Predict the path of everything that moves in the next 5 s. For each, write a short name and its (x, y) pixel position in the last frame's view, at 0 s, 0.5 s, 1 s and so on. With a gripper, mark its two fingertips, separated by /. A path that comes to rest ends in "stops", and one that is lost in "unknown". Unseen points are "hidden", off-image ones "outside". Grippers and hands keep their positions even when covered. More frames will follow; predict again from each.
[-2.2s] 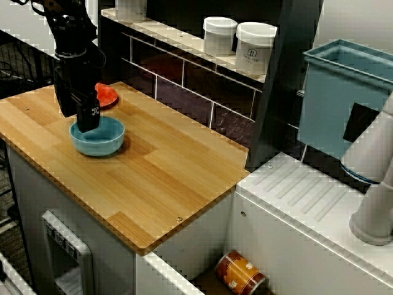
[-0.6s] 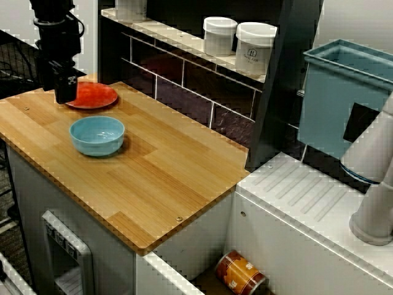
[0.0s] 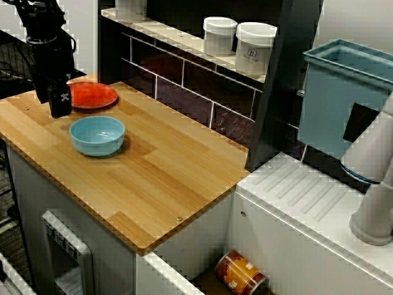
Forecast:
light blue bowl: (97, 136) (98, 136) (112, 147) (123, 154) (132, 160) (142, 164) (144, 165) (144, 165) (144, 165) (158, 164) (176, 159)
black robot gripper: (47, 101)/(60, 115) (66, 112)/(82, 125) (72, 124)/(87, 138) (80, 127)/(95, 141) (83, 134)/(98, 150) (86, 144)/(101, 161) (85, 147)/(98, 166) (84, 160)/(96, 182) (94, 173)/(106, 196) (118, 172)/(133, 194) (136, 160)/(152, 181)

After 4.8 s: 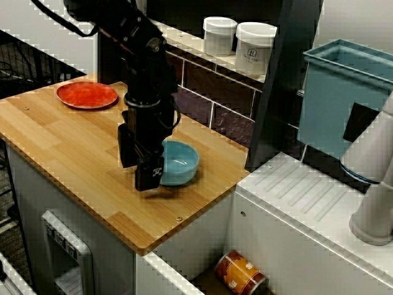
light blue bowl: (171, 163) (183, 154) (190, 149) (190, 149) (190, 149) (190, 149) (190, 149) (187, 148) (180, 145) (182, 146) (183, 146)
black robot gripper: (131, 165)/(147, 187) (143, 153)/(159, 172) (148, 144)/(165, 162) (136, 134)/(153, 149) (140, 122)/(160, 135) (157, 120)/(179, 132) (160, 122)/(183, 133) (147, 136)/(170, 149) (139, 133)/(161, 146) (143, 126)/(165, 138) (149, 116)/(171, 127)

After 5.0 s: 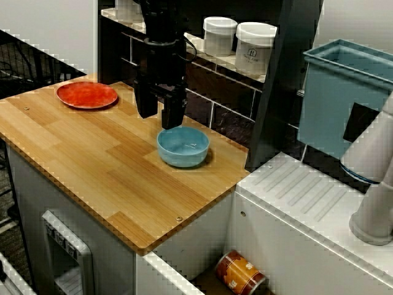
light blue bowl: (183, 146) (180, 146) (171, 146) (154, 144) (135, 133) (116, 122) (97, 112) stops
black robot gripper: (149, 116)/(171, 127) (145, 130)/(166, 143) (136, 135)/(157, 149) (118, 128)/(139, 140) (99, 117)/(119, 127) (80, 106)/(100, 115) (61, 95)/(81, 102) (59, 92)/(78, 96) (54, 79)/(74, 84) (55, 71)/(72, 80) (58, 79)/(72, 90)

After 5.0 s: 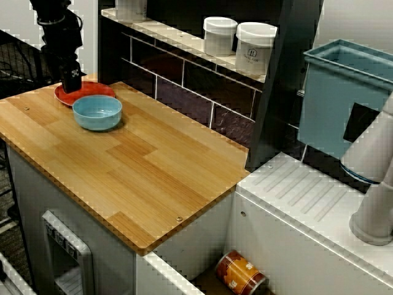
light blue bowl: (98, 112) (100, 116) (111, 133) (123, 150) (130, 158) (134, 162) stops
black robot gripper: (58, 79)/(72, 90) (71, 87)/(84, 100) (86, 100)/(98, 115) (100, 113)/(112, 129) (111, 110)/(125, 126) (118, 105)/(134, 121) (110, 105)/(124, 122) (99, 107)/(113, 125) (87, 126)/(103, 147) (79, 150)/(95, 174) (82, 155)/(100, 179)

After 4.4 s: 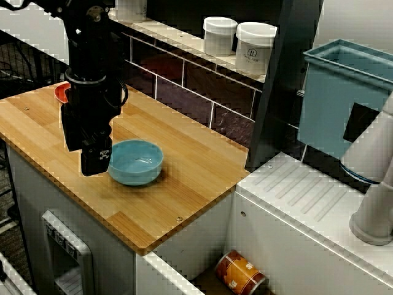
light blue bowl: (134, 162) (134, 162) (134, 162) (138, 159) (149, 150) (149, 149) (149, 149) (149, 149) (149, 149) (150, 147) (131, 140)
black robot gripper: (78, 149)/(94, 173) (82, 154)/(99, 178) (85, 160)/(104, 183) (97, 161)/(116, 182) (109, 152)/(130, 172) (102, 145)/(122, 163) (99, 133)/(120, 149) (115, 134)/(135, 150) (127, 140)/(147, 155) (132, 142)/(139, 147) (115, 131)/(120, 135)

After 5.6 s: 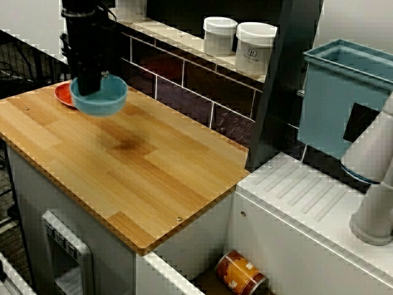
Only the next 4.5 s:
light blue bowl: (99, 95) (84, 66) (71, 61) (68, 87) (63, 105) (64, 111) (64, 117) stops
black robot gripper: (84, 90)/(88, 93) (69, 64)/(73, 67) (56, 60)/(60, 63) (53, 84)/(58, 87) (49, 100)/(53, 104) (49, 102)/(57, 106) (44, 94)/(60, 102) (37, 87)/(56, 97) (23, 82)/(42, 93) (17, 78)/(36, 89)

